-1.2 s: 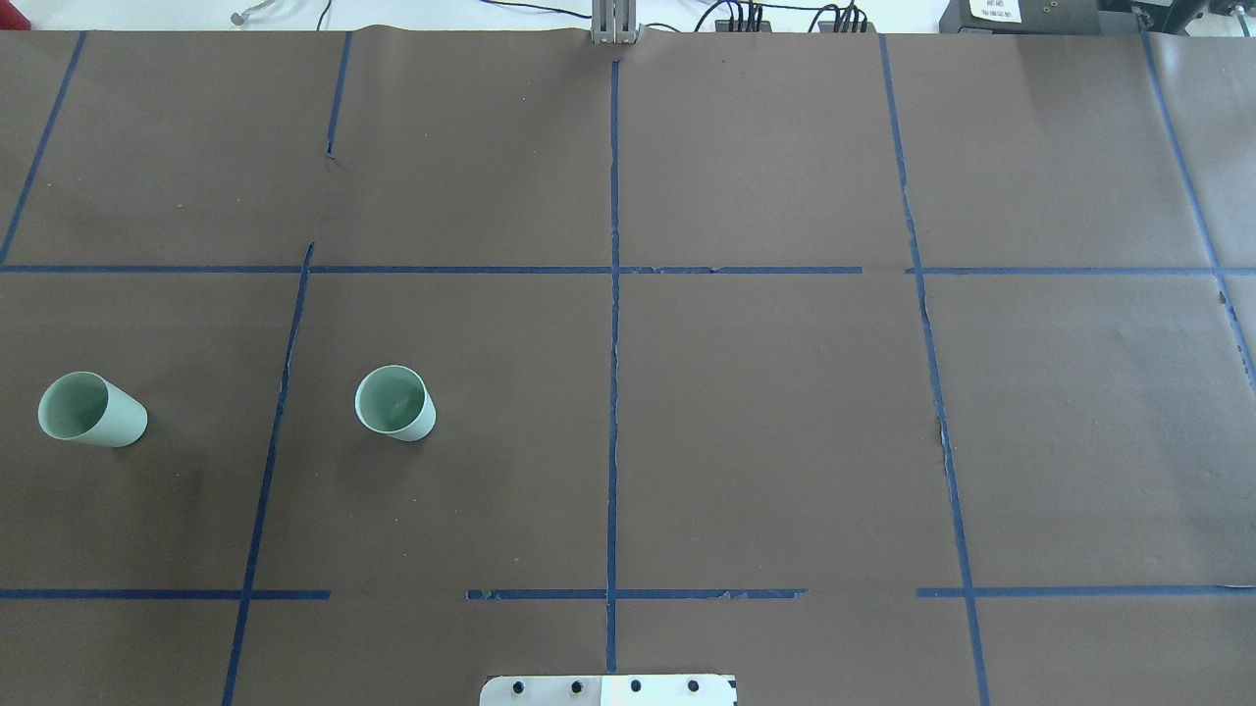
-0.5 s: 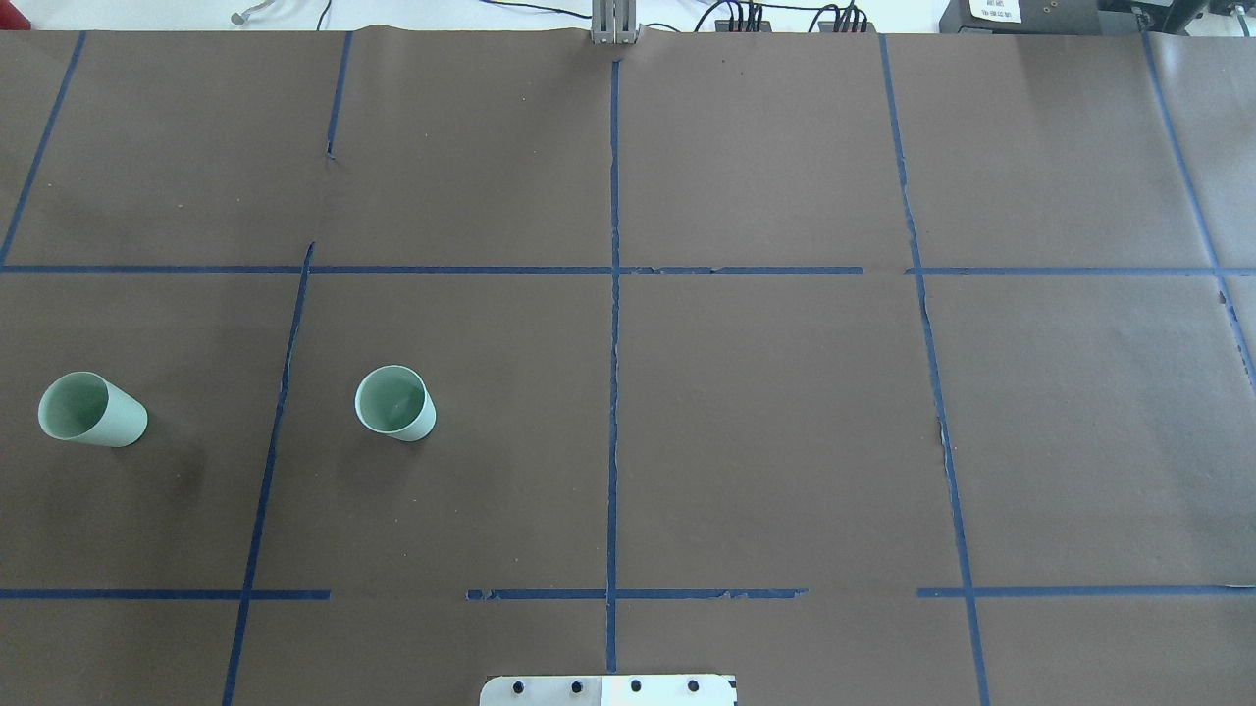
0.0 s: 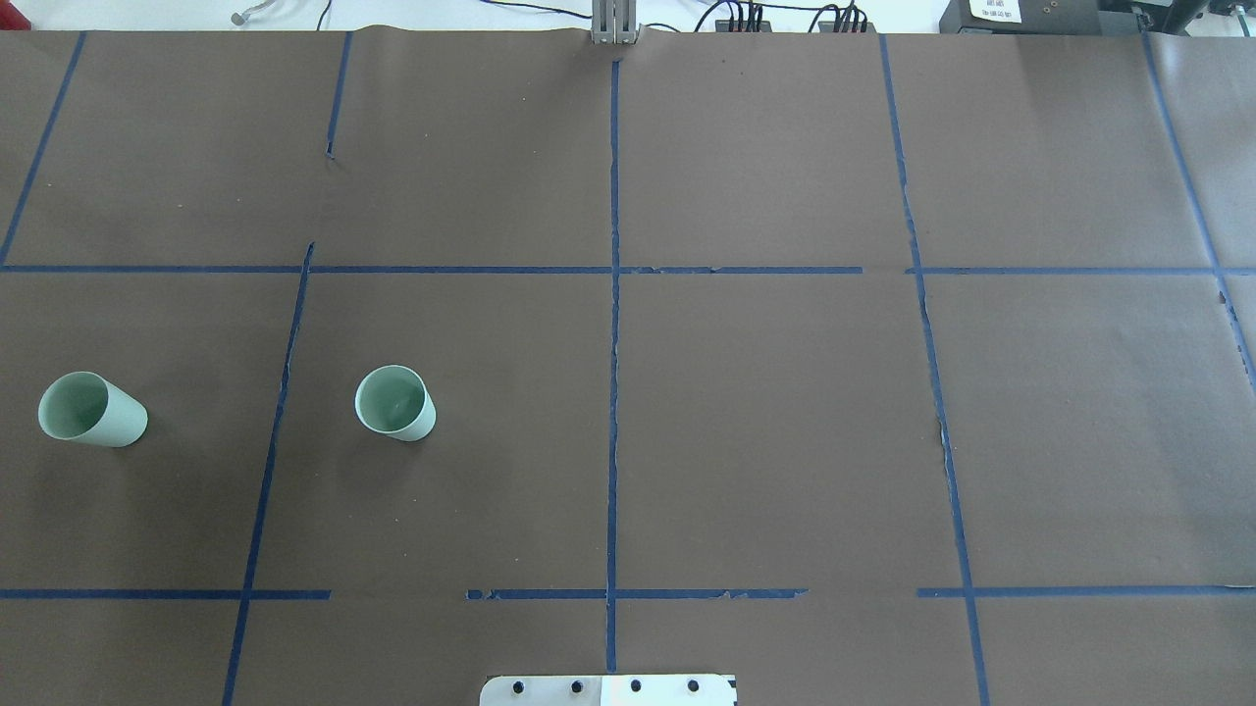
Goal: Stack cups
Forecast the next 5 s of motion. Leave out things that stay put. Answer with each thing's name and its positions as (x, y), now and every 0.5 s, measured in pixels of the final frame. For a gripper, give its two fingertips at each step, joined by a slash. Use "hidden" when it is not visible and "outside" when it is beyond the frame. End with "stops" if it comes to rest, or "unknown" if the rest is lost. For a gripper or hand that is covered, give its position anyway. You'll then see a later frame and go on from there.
pale green cup: (90, 410) (90, 410) (90, 410) (90, 410) (90, 410) (92, 409) (88, 405) (90, 376) (179, 341) (311, 354) (349, 362)
black robot gripper: outside outside (33, 379)/(0, 397) (64, 398)/(0, 416) (82, 411)/(28, 424) (83, 416)/(64, 423) (68, 411)/(58, 417) (66, 386)/(56, 391) (154, 352)/(144, 358) (287, 364)/(277, 370) (327, 371)/(317, 377)

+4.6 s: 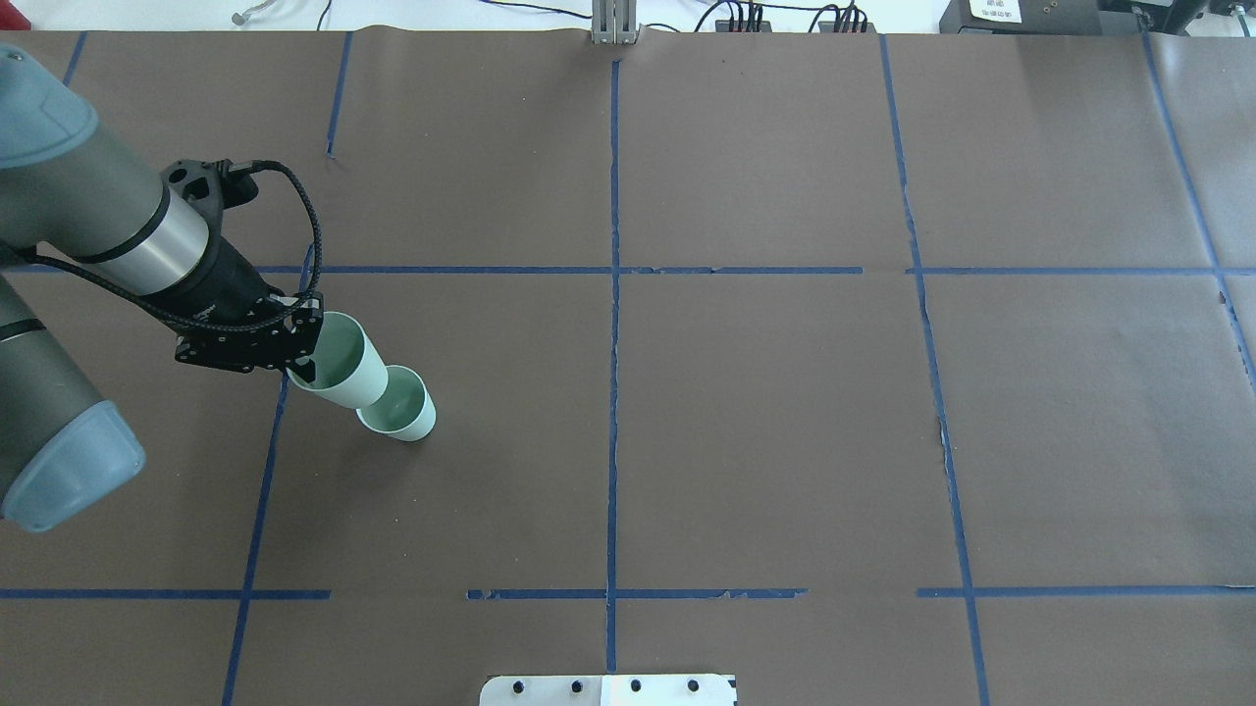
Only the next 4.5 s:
pale green cup: (337, 361) (352, 362) (366, 364) (375, 377) (385, 390) stops
black robot gripper: (314, 371)/(304, 377) (330, 372)/(320, 378) (343, 370)/(330, 376) (339, 346)/(297, 358) (336, 322)/(265, 339) (276, 276)/(187, 292) outside outside outside outside

